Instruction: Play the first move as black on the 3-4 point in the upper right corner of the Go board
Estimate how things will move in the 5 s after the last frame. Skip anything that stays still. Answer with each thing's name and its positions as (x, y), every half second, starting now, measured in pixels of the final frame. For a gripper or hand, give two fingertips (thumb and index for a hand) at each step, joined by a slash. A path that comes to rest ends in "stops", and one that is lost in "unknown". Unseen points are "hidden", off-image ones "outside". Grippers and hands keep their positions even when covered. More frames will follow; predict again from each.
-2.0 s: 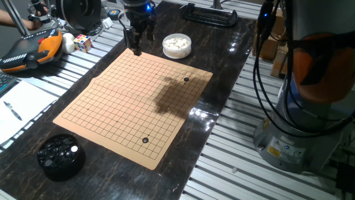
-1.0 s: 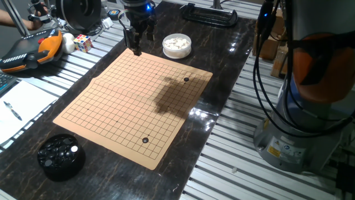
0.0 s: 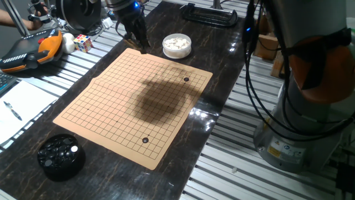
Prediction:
human hand: (38, 14)/(45, 8) (38, 14)/(45, 8) (38, 14)/(46, 8) (37, 12)/(44, 7) (29, 5)/(35, 3) outside outside outside outside outside outside
gripper: (145, 52)/(147, 48) (146, 50)/(146, 50) (146, 50)/(146, 50) (146, 50)/(146, 50) (146, 50)/(146, 50) (146, 50)/(146, 50) (142, 50)/(142, 50) (122, 56)/(122, 56) (115, 66)/(115, 66) (106, 78)/(106, 78) (96, 88)/(96, 88)

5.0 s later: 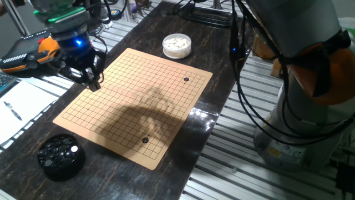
gripper: (96, 88)/(96, 88) (97, 86)/(97, 86) (97, 86)/(97, 86) (87, 94)/(87, 94) (75, 113)/(75, 113) (66, 122)/(66, 122) (66, 122)/(66, 122) (61, 130)/(61, 130) (56, 139)/(56, 139) (52, 150)/(59, 147) (50, 155)/(57, 152)

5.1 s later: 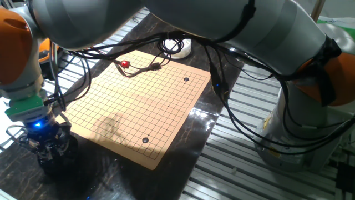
black Go stone: (58, 160) (58, 160) (58, 160) (56, 154) (55, 147) (54, 136) (59, 119) (64, 112) (70, 106) stops
gripper: (50, 155)/(57, 152) (49, 157)/(57, 154) (50, 160)/(58, 158) (53, 159)/(54, 158) (52, 146)/(53, 146) (53, 135)/(54, 134) (58, 119)/(59, 118) (64, 107)/(65, 106) (70, 104)/(70, 103) stops

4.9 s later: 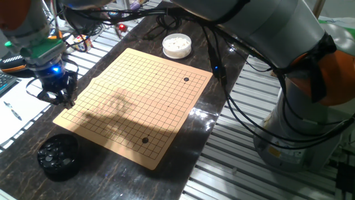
black Go stone: (70, 106) (68, 107) (68, 108) (68, 108) (68, 108) (68, 106) (68, 104) (69, 102) (72, 103) (76, 106) (77, 111)
gripper: (69, 105)/(69, 105) (67, 107)/(68, 107) (67, 107)/(68, 107) (67, 107)/(68, 106) (67, 107)/(68, 107) (66, 105)/(68, 105) (67, 104)/(68, 103) (68, 101)/(69, 100) (70, 103)/(71, 102) (75, 106)/(76, 105) (76, 110)/(77, 110)

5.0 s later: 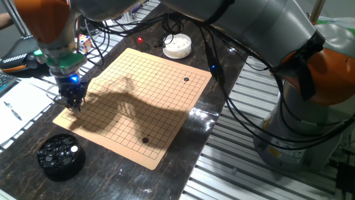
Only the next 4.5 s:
gripper: (76, 109)/(77, 109) (78, 112)/(78, 111) (79, 112)/(80, 112) (79, 113)/(81, 111) (79, 112)/(82, 110) (82, 112)/(84, 110) (82, 111)/(84, 110) (81, 112)/(84, 109) (78, 110)/(82, 107) (76, 103)/(76, 103)

